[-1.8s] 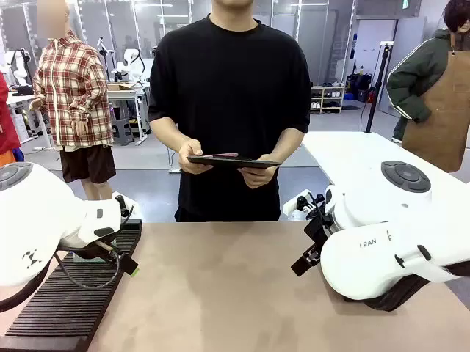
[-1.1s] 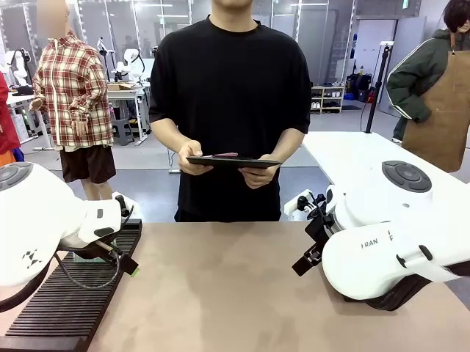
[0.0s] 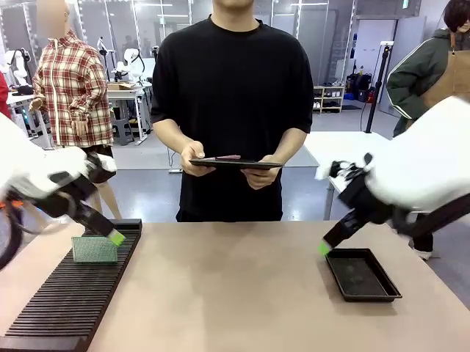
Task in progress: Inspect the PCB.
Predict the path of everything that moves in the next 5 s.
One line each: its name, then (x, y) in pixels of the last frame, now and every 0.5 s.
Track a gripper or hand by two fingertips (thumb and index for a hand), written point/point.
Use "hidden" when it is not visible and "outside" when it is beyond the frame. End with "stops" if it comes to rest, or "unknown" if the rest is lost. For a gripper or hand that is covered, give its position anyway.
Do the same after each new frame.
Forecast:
robot's left gripper: (119, 241)/(101, 230) (44, 203)/(34, 207) outside outside outside (36, 211)/(25, 189) (46, 215)/(57, 189) (47, 216)/(59, 190) (46, 223)/(67, 200) (61, 238)/(80, 221) (65, 249)/(84, 236)
robot's right gripper: (341, 236)/(322, 250) (398, 220)/(387, 215) (443, 223)/(435, 207) (443, 225)/(434, 208) stops

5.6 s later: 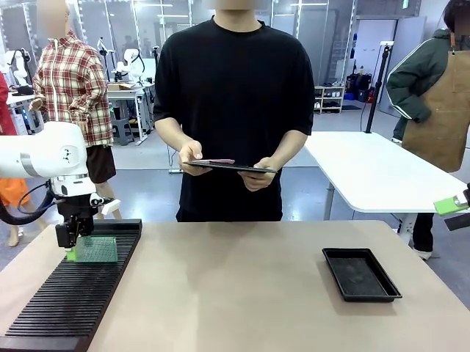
green circuit board: (95, 249) (94, 249) (94, 239) (95, 215) (104, 201) (121, 204) (132, 208) stops
clipboard with paper: (231, 167) (233, 167) (233, 167) (229, 167) (227, 162) (228, 160) (233, 166) (233, 169) (237, 171) (245, 173) (253, 176)
pink pen: (216, 161) (218, 161) (218, 162) (214, 162) (213, 158) (214, 155) (215, 164) (215, 169) (220, 172) (229, 175) (238, 178)
hand on the left: (199, 156)/(212, 169) (200, 157)/(214, 170) (200, 158)/(214, 170) (197, 160)/(212, 171) (193, 158)/(211, 167) (193, 158)/(212, 166) (191, 163)/(205, 174) (181, 170)/(195, 181) (175, 173)/(192, 180) (159, 176)/(178, 182) (140, 179)/(161, 185)
hand on the right: (254, 166)/(238, 172) (256, 165)/(239, 172) (257, 165)/(240, 171) (255, 164)/(240, 171) (255, 159)/(237, 168) (254, 157)/(238, 166) (254, 159)/(247, 172) (254, 160)/(251, 172) (259, 160)/(257, 172) (265, 162)/(263, 174) (270, 164)/(268, 175)
robot's left gripper: (78, 258)/(82, 256) (81, 258)/(82, 257) (81, 255)/(82, 255) (82, 226)/(83, 225) (95, 216)/(95, 216) (122, 221)/(122, 221) (131, 223)/(132, 223) stops

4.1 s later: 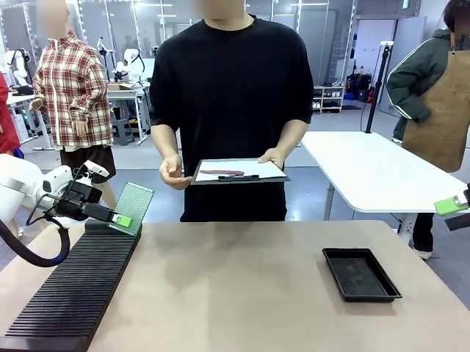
green circuit board: (131, 209) (131, 209) (131, 209) (132, 208) (133, 207) (134, 206) (153, 183) (175, 155) (215, 122) (237, 128) (229, 136)
clipboard with paper: (239, 171) (247, 174) (255, 176) (254, 175) (252, 172) (249, 170) (253, 170) (258, 171) (252, 170) (243, 166) (231, 167)
pink pen: (222, 172) (231, 176) (240, 179) (240, 177) (238, 174) (236, 171) (238, 171) (240, 172) (234, 170) (225, 165) (214, 166)
hand on the left: (174, 173)/(192, 179) (155, 176)/(175, 182) (136, 180)/(158, 186) (133, 181)/(154, 185) (135, 183)/(154, 182) (136, 184)/(154, 180) (155, 166)/(162, 168) (178, 143)/(171, 154) (206, 120)/(209, 128) (220, 122)/(224, 130) (210, 129)/(215, 136)
hand on the right: (260, 161)/(258, 172) (266, 163)/(264, 174) (271, 165)/(269, 176) (270, 163)/(268, 174) (266, 160)/(266, 171) (262, 157)/(264, 168) (268, 158)/(267, 170) (275, 161)/(272, 173) (275, 161)/(269, 174) (266, 160)/(261, 174) (253, 160)/(249, 176)
robot's left gripper: (131, 224)/(132, 224) (131, 224)/(132, 224) (131, 224)/(132, 224) (131, 224)/(132, 224) (131, 223)/(132, 224) (126, 222)/(134, 224) (116, 220)/(130, 223) (113, 219)/(129, 222) (108, 207)/(123, 214) (32, 155)/(50, 183) outside/(10, 198)

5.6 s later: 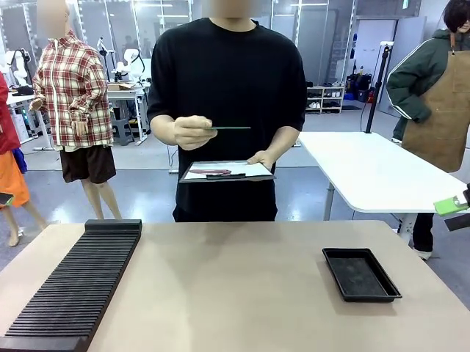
green circuit board: (227, 128) (235, 142) (239, 141) (275, 131) (296, 151) (292, 187) (289, 187) (275, 188) (282, 187) stops
clipboard with paper: (226, 171) (229, 172) (239, 172) (261, 174) (269, 181) (270, 190) (263, 186) stops
pink pen: (210, 172) (213, 174) (222, 172) (246, 175) (257, 185) (259, 191) (250, 189) stops
hand on the left: (211, 123)/(217, 132) (218, 138)/(223, 144) (219, 139)/(226, 144) (264, 141)/(278, 150) (278, 152)/(289, 157) (280, 177)/(278, 191) (275, 179)/(272, 191) (266, 180)/(261, 194) (270, 178)/(266, 193) stops
hand on the right: (248, 162)/(245, 174) (251, 163)/(249, 175) (259, 163)/(257, 175) (278, 165)/(276, 176) (283, 169)/(281, 180) (278, 172)/(279, 184) (272, 170)/(273, 182) (277, 173)/(277, 184) (281, 173)/(280, 184) stops
robot's right gripper: (446, 226)/(436, 209) (446, 226)/(436, 209) (446, 226)/(436, 209) (446, 226)/(436, 209) (446, 226)/(436, 209) (446, 226)/(436, 209) (445, 227)/(436, 210) (408, 215)/(406, 177) (341, 212)/(331, 170) (309, 210)/(301, 169) (288, 209)/(283, 170)

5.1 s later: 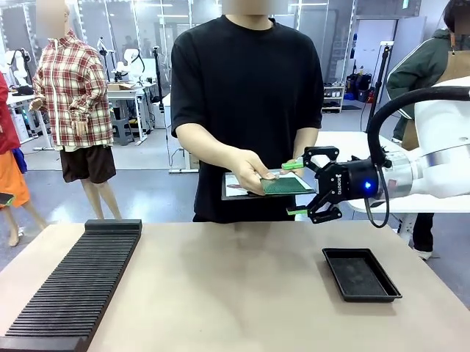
green circuit board: (283, 186) (281, 186) (278, 187) (276, 191) (276, 190) (276, 190) (276, 190) (276, 190) (276, 190) (276, 190) (295, 202)
clipboard with paper: (265, 184) (263, 184) (261, 185) (259, 186) (258, 187) (258, 187) (257, 188) (252, 189) (253, 190) (250, 188) (238, 180)
pink pen: (250, 186) (248, 186) (246, 187) (245, 189) (243, 190) (244, 190) (243, 191) (240, 193) (241, 194) (234, 189) (228, 170)
hand on the left: (272, 177)/(267, 193) (268, 177)/(264, 192) (266, 179)/(261, 193) (265, 182)/(259, 196) (265, 180)/(259, 195) (265, 180)/(259, 195) (266, 180)/(259, 196) (256, 171)/(259, 202) (246, 173)/(249, 197) (239, 184)/(234, 190) (234, 169)/(231, 174)
hand on the right: (282, 172)/(281, 183) (280, 172)/(279, 183) (277, 173)/(276, 184) (275, 174)/(274, 185) (274, 175)/(273, 186) (274, 175)/(273, 186) (272, 174)/(272, 186) (266, 174)/(268, 185) (268, 175)/(270, 186) (271, 175)/(271, 186) (266, 170)/(265, 181)
robot's right gripper: (283, 205)/(280, 174) (272, 195)/(271, 180) (268, 189)/(268, 188) (267, 197)/(267, 196) (267, 195)/(267, 193) (267, 195)/(267, 193) (267, 195)/(267, 193) (267, 194)/(267, 193) (267, 194)/(267, 193) (267, 194)/(267, 193) (275, 203)/(275, 202)

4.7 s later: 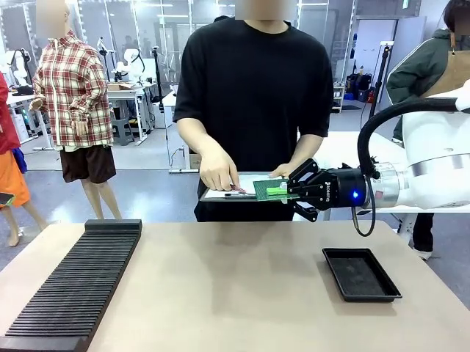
green circuit board: (276, 190) (307, 210) (339, 232) (357, 249) (359, 255) (357, 260) (355, 266) (353, 271) stops
clipboard with paper: (247, 187) (233, 176) (223, 165) (218, 166) (215, 166) (220, 168) (225, 170) (231, 172) (228, 170) (235, 164) (250, 163)
pink pen: (228, 186) (228, 160) (234, 141) (216, 140) (217, 142) (219, 143) (220, 143) (220, 143) (227, 141) (224, 126) (221, 135)
hand on the left: (237, 188)/(228, 189) (232, 157)/(233, 163) (236, 137)/(238, 146) (219, 137)/(220, 145) (220, 139)/(222, 149) (221, 139)/(223, 150) (221, 139)/(223, 150) (221, 138)/(223, 150) (227, 137)/(231, 148) (224, 124)/(229, 132) (224, 133)/(229, 142)
hand on the right: (271, 175)/(271, 186) (263, 168)/(261, 178) (254, 161)/(249, 169) (247, 160)/(244, 170) (244, 160)/(241, 171) (244, 161)/(243, 173) (246, 162)/(246, 177) (248, 164)/(248, 180) (249, 162)/(248, 178) (254, 159)/(250, 170) (263, 157)/(258, 168)
robot's right gripper: (267, 195)/(267, 193) (293, 214)/(293, 213) (332, 243)/(332, 242) (354, 262)/(353, 262) (356, 266)/(355, 266) (351, 272)/(350, 272) (353, 279)/(340, 271) (361, 275)/(344, 265) (386, 273)/(355, 261) stops

